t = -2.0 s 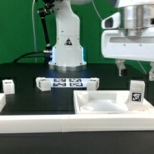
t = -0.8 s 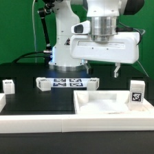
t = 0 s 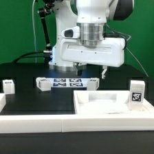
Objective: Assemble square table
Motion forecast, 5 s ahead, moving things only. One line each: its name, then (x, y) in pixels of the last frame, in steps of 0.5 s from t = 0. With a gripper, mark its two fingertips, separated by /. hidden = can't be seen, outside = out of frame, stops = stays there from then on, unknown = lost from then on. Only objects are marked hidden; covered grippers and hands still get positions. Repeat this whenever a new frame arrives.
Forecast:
gripper: (81, 76)/(100, 78) (79, 76)/(98, 79) (78, 76)/(97, 79) (77, 76)/(95, 78) (78, 75)/(96, 77) (79, 79)/(98, 80) (87, 81)/(105, 83) (87, 83)/(105, 84) (86, 85)/(105, 85) (84, 84)/(102, 86) (82, 85)/(99, 88)

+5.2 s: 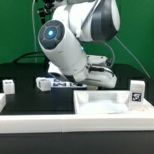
white table leg: (93, 84) (93, 84) (90, 79) (87, 75) (86, 72) (83, 69) (79, 68) (75, 67) (71, 68) (69, 71) (73, 73)
gripper: (82, 85)/(100, 88) (89, 86)/(97, 87) (87, 86)/(95, 87) (81, 76)/(90, 76) (80, 76)/(89, 76) (77, 70)/(86, 69) (71, 68)/(82, 67) (69, 66)/(80, 65) (63, 62)/(75, 61) (62, 64)/(74, 63) (63, 65)/(76, 64)

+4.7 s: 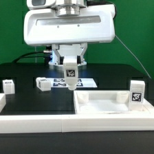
white table leg: (71, 72) (74, 73) (81, 77) (82, 78) (82, 82) (83, 83) (86, 87) (87, 88) (88, 89) (87, 91) (87, 92)
gripper: (63, 64)/(76, 64) (67, 65)/(79, 65) (78, 68)/(91, 68) (75, 70)/(88, 70) (80, 73)/(93, 73) (77, 72)/(91, 73) (80, 77)/(94, 77) (81, 78)/(94, 78) (82, 78)/(95, 79) (81, 81)/(94, 82) (81, 82)/(94, 82)

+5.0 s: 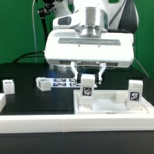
white table leg: (135, 95) (135, 95) (135, 95) (135, 95) (135, 95) (135, 95) (135, 95) (135, 95) (136, 95) (136, 95) (138, 96)
gripper: (81, 82)/(94, 82) (81, 82)/(94, 82) (79, 83)/(97, 84) (73, 83)/(102, 85) (72, 83)/(101, 84) (70, 77)/(99, 77) (74, 82)/(103, 81) (72, 85)/(102, 84) (80, 85)/(94, 84) (80, 85)/(93, 84) (79, 85)/(90, 85)

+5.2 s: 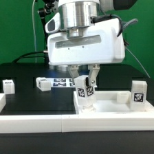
gripper: (79, 85)/(89, 86) (81, 85)/(85, 86) (87, 84)/(86, 86) (85, 83)/(86, 87) (79, 84)/(93, 85) (74, 85)/(99, 84) (72, 85)/(101, 84) (79, 85)/(93, 84) (79, 85)/(91, 85) (84, 83)/(90, 85) (89, 83)/(88, 85)

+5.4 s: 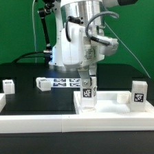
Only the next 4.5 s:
gripper: (91, 83)/(88, 85) (92, 82)/(87, 86) (86, 83)/(93, 86) (81, 84)/(97, 85) (77, 84)/(102, 85) (76, 84)/(99, 84) (80, 84)/(93, 84) (80, 84)/(91, 85) (81, 84)/(87, 85) (85, 84)/(85, 85)

